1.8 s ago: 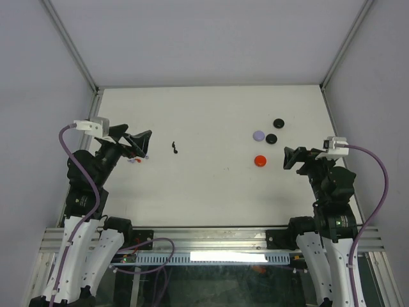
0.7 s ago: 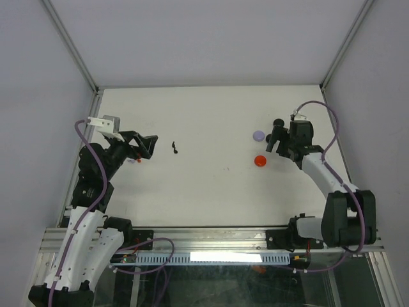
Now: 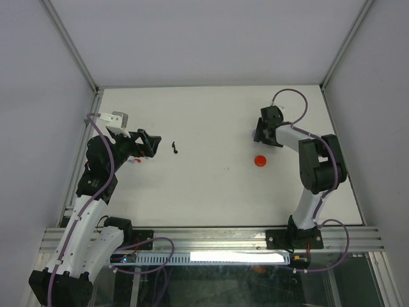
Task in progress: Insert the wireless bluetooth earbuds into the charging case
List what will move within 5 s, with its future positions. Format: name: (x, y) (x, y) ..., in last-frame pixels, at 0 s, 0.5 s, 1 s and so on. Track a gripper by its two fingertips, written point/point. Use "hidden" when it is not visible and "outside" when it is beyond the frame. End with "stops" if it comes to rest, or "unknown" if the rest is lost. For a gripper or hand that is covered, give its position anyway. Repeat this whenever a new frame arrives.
black round charging case: hidden hidden hidden (270, 141) hidden hidden hidden hidden hidden (193, 154) (191, 148)
robot's left gripper: (139, 133)/(160, 137) (139, 133)/(160, 136) (139, 133)/(160, 137) (152, 137)/(170, 141) (175, 147)/(186, 150) (190, 156)/(195, 156) (195, 157)/(198, 156) (197, 158)/(198, 157) (195, 157)/(196, 157) (191, 150)/(192, 152) (188, 143)/(189, 145)
robot's right gripper: (261, 141)/(276, 144) (264, 137)/(277, 140) (266, 136)/(276, 139) (254, 137)/(265, 137) (220, 148)/(227, 139) (205, 162)/(207, 149) (201, 164)/(201, 151) (197, 167)/(196, 154) (199, 169)/(198, 151) (202, 155)/(209, 137) (195, 153)/(201, 144)

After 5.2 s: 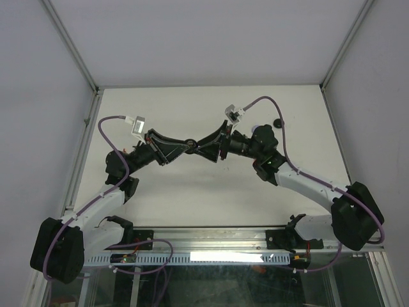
black round charging case: (190, 146) (190, 146) (190, 147) (191, 150) (193, 153) (194, 157) (193, 157) (194, 157) (193, 153) (192, 145) (194, 145)
robot's left gripper: (188, 143)/(189, 145) (187, 143)/(188, 145) (186, 142)/(188, 147) (189, 146)/(192, 155) (192, 151)/(193, 158) (193, 155)/(193, 157) (192, 155)/(192, 158) (191, 157)/(191, 160) (189, 152)/(189, 155) (188, 145)/(189, 148) (191, 146)/(191, 149)
robot's right gripper: (194, 150)/(197, 143) (192, 151)/(192, 148) (192, 152)/(193, 149) (199, 156)/(199, 153) (200, 158)/(200, 154) (199, 160)/(199, 157) (197, 160)/(197, 150) (200, 152)/(201, 143) (206, 151)/(209, 138) (202, 163)/(203, 146) (199, 154)/(200, 140)

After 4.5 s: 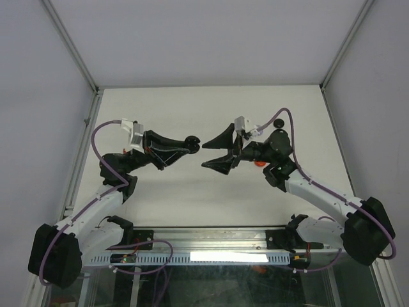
black round charging case: (192, 145) (194, 145) (196, 145) (199, 145) (206, 145) (213, 148) (217, 153) (219, 153) stops
robot's left gripper: (189, 145)/(189, 148) (191, 146)/(191, 149) (193, 144)/(193, 148) (195, 146)/(195, 150) (192, 144)/(193, 154) (180, 136)/(191, 145) (171, 149)/(187, 149) (167, 143)/(179, 142) (175, 144)/(185, 145) (189, 156)/(197, 160) (184, 159)/(190, 162)
robot's right gripper: (202, 163)/(202, 146) (199, 154)/(200, 140) (197, 155)/(197, 145) (196, 153)/(195, 147) (198, 154)/(197, 148) (211, 152)/(212, 147) (217, 160)/(219, 155) (218, 160)/(220, 155) stops

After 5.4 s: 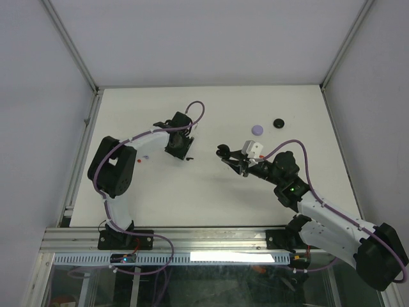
black round charging case: (223, 152) (224, 151) (224, 150) (224, 151) (224, 151) (224, 152) (223, 152) (223, 152) (223, 152) (222, 147) (220, 139)
black earbud: (189, 159) (189, 159) (189, 159) (188, 159) (187, 160) (186, 161) (186, 161) (186, 161) (187, 155) hidden (204, 130)
robot's left gripper: (176, 156)/(183, 159) (181, 152)/(190, 153) (181, 156)/(194, 157) (180, 157)/(193, 158) (177, 161)/(187, 162) (187, 152)/(192, 153) (184, 158)/(190, 159) (186, 159)/(189, 160) (188, 152)/(190, 153) (193, 131)/(195, 132) (201, 124)/(203, 125)
robot's right gripper: (222, 158)/(224, 154) (222, 158)/(225, 153) (223, 157)/(225, 153) (223, 157)/(225, 153) (223, 157)/(225, 153) (222, 158)/(225, 154) (222, 159)/(224, 154) (222, 159)/(224, 155) (222, 159)/(225, 155) (220, 154)/(223, 149) (218, 144)/(221, 140)

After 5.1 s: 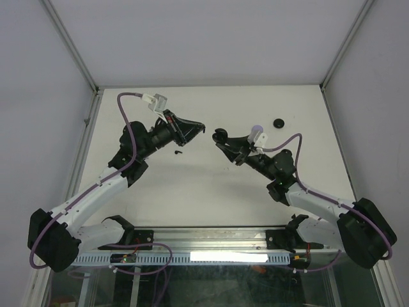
black round charging case: (220, 136) (220, 134) (220, 134) (221, 135) (222, 136) (223, 138) (226, 142) (229, 146) stops
robot's left gripper: (203, 124)/(204, 125) (210, 126)/(211, 127) (216, 129)/(217, 131) (216, 131)/(217, 132) (212, 130)/(217, 136) (194, 127)/(206, 134) (175, 141)/(190, 140) (169, 145)/(184, 144) (167, 151)/(181, 152) (168, 154)/(177, 154) (169, 150)/(177, 150)
robot's right gripper: (217, 142)/(220, 138) (216, 139)/(219, 135) (215, 140)/(218, 136) (216, 141)/(218, 136) (216, 141)/(219, 137) (221, 144)/(223, 140) (225, 150)/(228, 146) stops

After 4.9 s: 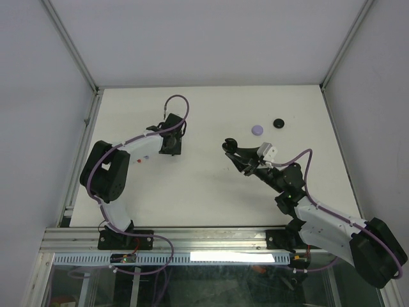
black round charging case: (230, 146) (229, 147) (229, 147) (228, 148) (226, 145) (224, 142) (221, 138) (219, 134) stops
robot's left gripper: (168, 153)/(176, 153) (172, 151)/(179, 151) (175, 152)/(178, 152) (177, 151)/(180, 151) (189, 132)/(191, 132) (202, 128)/(204, 128) (214, 132)/(216, 132) (218, 131)/(219, 131) (218, 132)/(220, 133) stops
robot's right gripper: (226, 151)/(229, 147) (226, 152)/(229, 148) (226, 153)/(229, 149) (226, 154)/(229, 150) (224, 152)/(227, 148) (215, 146)/(218, 142) (214, 140)/(218, 136) stops

